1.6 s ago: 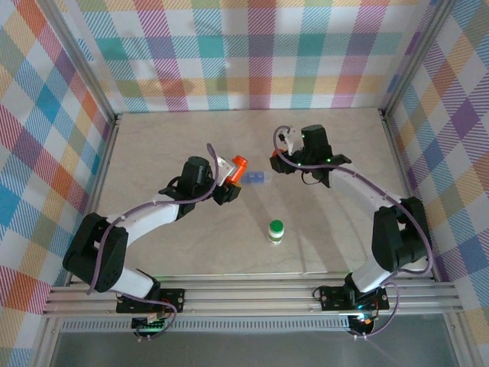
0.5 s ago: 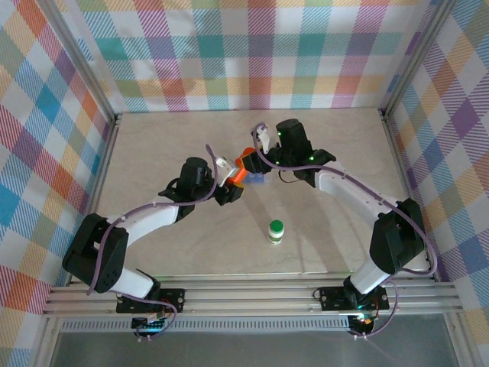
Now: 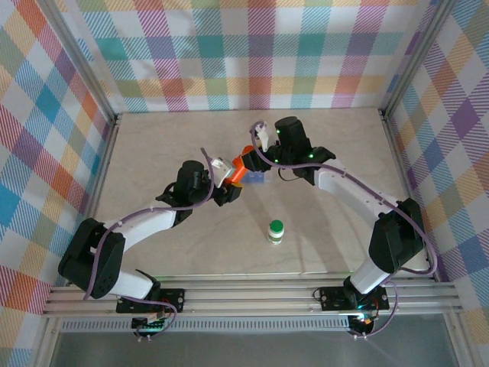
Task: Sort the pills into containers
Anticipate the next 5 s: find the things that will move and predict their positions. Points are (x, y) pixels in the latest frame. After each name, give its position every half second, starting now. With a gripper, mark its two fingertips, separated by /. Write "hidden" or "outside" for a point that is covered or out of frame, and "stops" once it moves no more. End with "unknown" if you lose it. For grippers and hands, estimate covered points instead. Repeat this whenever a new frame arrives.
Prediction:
orange bottle cap: (250, 153) (263, 164) (276, 175) (283, 177) (283, 176) (283, 177) (282, 177) stops
robot's left gripper: (233, 176)/(242, 185) (233, 180)/(242, 189) (233, 180)/(242, 188) (227, 180)/(235, 188) (225, 180)/(233, 188) (223, 184)/(230, 192) (221, 181)/(228, 190) (222, 179)/(229, 188) (222, 181)/(228, 190) (221, 178)/(226, 189) (220, 176)/(224, 188)
robot's right gripper: (244, 157)/(251, 152) (257, 155)/(265, 150) (273, 187)/(281, 182) (274, 180)/(282, 176) (274, 179)/(283, 175) (274, 180)/(283, 175) (273, 181)/(282, 176) stops

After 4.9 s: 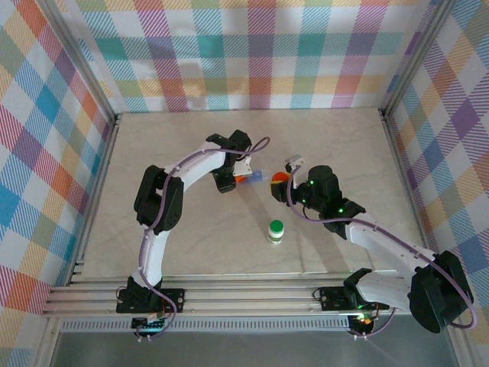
orange pill bottle: (235, 175) (233, 174) (232, 174) (230, 174) (229, 174) (226, 175) (228, 169) (235, 165) (237, 169) (240, 178) (240, 180)
orange bottle cap: (280, 180) (279, 180) (278, 181) (278, 182) (277, 182) (276, 184) (268, 177) (256, 152) (249, 154) (251, 166) (250, 169)
blue pill organizer: (251, 177) (247, 175) (244, 173) stops
robot's left gripper: (220, 176)/(224, 188) (218, 173)/(221, 186) (215, 170)/(218, 183) (214, 171)/(217, 184) (211, 172)/(215, 184) (211, 176)/(218, 186) (221, 176)/(230, 186) (238, 162)/(245, 175) (242, 166)/(249, 180) (246, 180)/(251, 195) (244, 180)/(249, 194)
robot's right gripper: (271, 183)/(279, 178) (271, 184)/(279, 179) (270, 185)/(278, 180) (269, 185)/(277, 181) (268, 187)/(276, 182) (267, 188)/(275, 184) (259, 184)/(265, 178) (248, 157)/(252, 148) (241, 161)/(244, 153) (248, 183)/(247, 172) (246, 181)/(246, 172)

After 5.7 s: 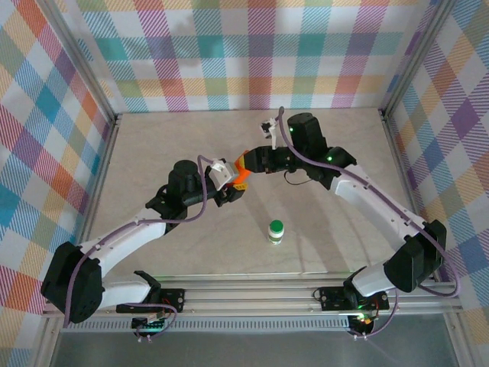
orange pill bottle: (239, 171) (244, 175) (248, 178) (250, 180) (249, 181) (249, 184) (248, 187) (247, 182) (245, 174) (250, 175) (243, 178)
orange bottle cap: (244, 162) (250, 166) (256, 169) (258, 171) (257, 172) (257, 174) (257, 177) (256, 172) (254, 165) (259, 167) (252, 169)
robot's left gripper: (240, 171)/(248, 184) (247, 173)/(254, 187) (251, 180)/(256, 195) (250, 177)/(256, 192) (252, 184)/(256, 199) (252, 188)/(256, 203) (251, 187)/(255, 202) (245, 179)/(251, 193) (242, 173)/(250, 186) (248, 173)/(255, 188) (241, 174)/(248, 188)
robot's right gripper: (240, 162)/(248, 161) (237, 160)/(248, 160) (237, 156)/(254, 156) (255, 146)/(272, 138) (254, 182)/(255, 155) (256, 188)/(253, 167) (256, 187)/(255, 177) (251, 173)/(256, 169) (247, 158)/(258, 161) (251, 141)/(267, 144) (264, 163)/(273, 144)

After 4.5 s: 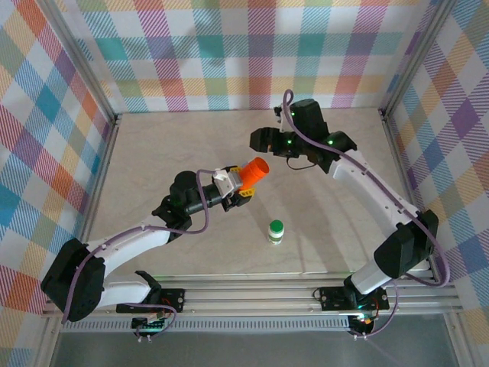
orange pill bottle: (250, 175) (243, 178) (240, 179) (240, 180) (239, 181) (238, 180) (237, 179) (241, 180) stops
orange bottle cap: (259, 167) (252, 169) (249, 170) (249, 171) (248, 171) (245, 170) (242, 169) (247, 171) (250, 172) stops
robot's left gripper: (248, 174)/(255, 188) (241, 174)/(249, 188) (241, 179)/(247, 194) (241, 180)/(247, 195) (242, 181)/(248, 196) (240, 182)/(246, 196) (237, 180)/(244, 193) (240, 180)/(248, 194) (242, 182)/(248, 196) stops
robot's right gripper: (251, 141)/(266, 144) (264, 162)/(273, 143) (253, 177)/(253, 155) (251, 178)/(247, 158) (250, 180)/(247, 165) (246, 179)/(246, 170) (238, 165)/(245, 163) (243, 138)/(257, 139) (262, 165)/(263, 144) (252, 185)/(247, 165) (254, 184)/(248, 170)

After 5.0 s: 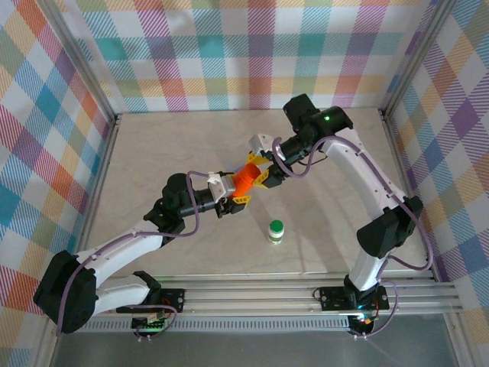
orange pill bottle: (244, 181) (241, 183) (239, 184) (240, 181) (240, 177) (247, 186) (246, 183) (254, 167) (273, 146) (286, 143) (291, 141)
orange bottle cap: (251, 173) (246, 174) (243, 175) (244, 172) (246, 169) (256, 178) (255, 174) (264, 159) (281, 138) (289, 135) (292, 132)
robot's left gripper: (244, 181)/(250, 196) (242, 192)/(247, 205) (238, 185)/(245, 198) (238, 181)/(245, 194) (238, 180)/(246, 193) (245, 185)/(251, 199) (241, 180)/(249, 193) (235, 169)/(252, 193) (193, 159)/(222, 171) (159, 168)/(185, 158) (169, 172)/(194, 163)
robot's right gripper: (254, 184)/(248, 170) (244, 193)/(243, 183) (244, 187)/(248, 182) (241, 185)/(251, 180) (248, 178)/(260, 177) (244, 169)/(256, 168) (240, 175)/(251, 174) (245, 170)/(252, 170) (281, 125)/(290, 123) (289, 133)/(297, 130) (281, 132)/(300, 126)

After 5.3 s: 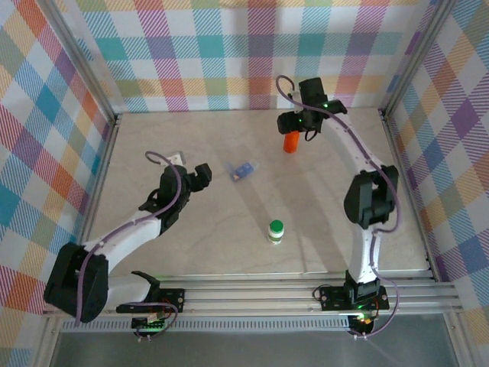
robot's left gripper: (182, 173)/(203, 166) (190, 164)/(205, 155) (199, 165)/(211, 158) (206, 162)/(215, 155) (211, 162)/(219, 157) (216, 166)/(222, 162) (221, 168)/(226, 165) (234, 172)/(238, 170) (230, 177)/(235, 175) (226, 175)/(233, 172) (228, 180)/(235, 178)
robot's right gripper: (282, 126)/(301, 123) (246, 160)/(262, 154) (245, 161)/(257, 155) (245, 166)/(255, 161) stops

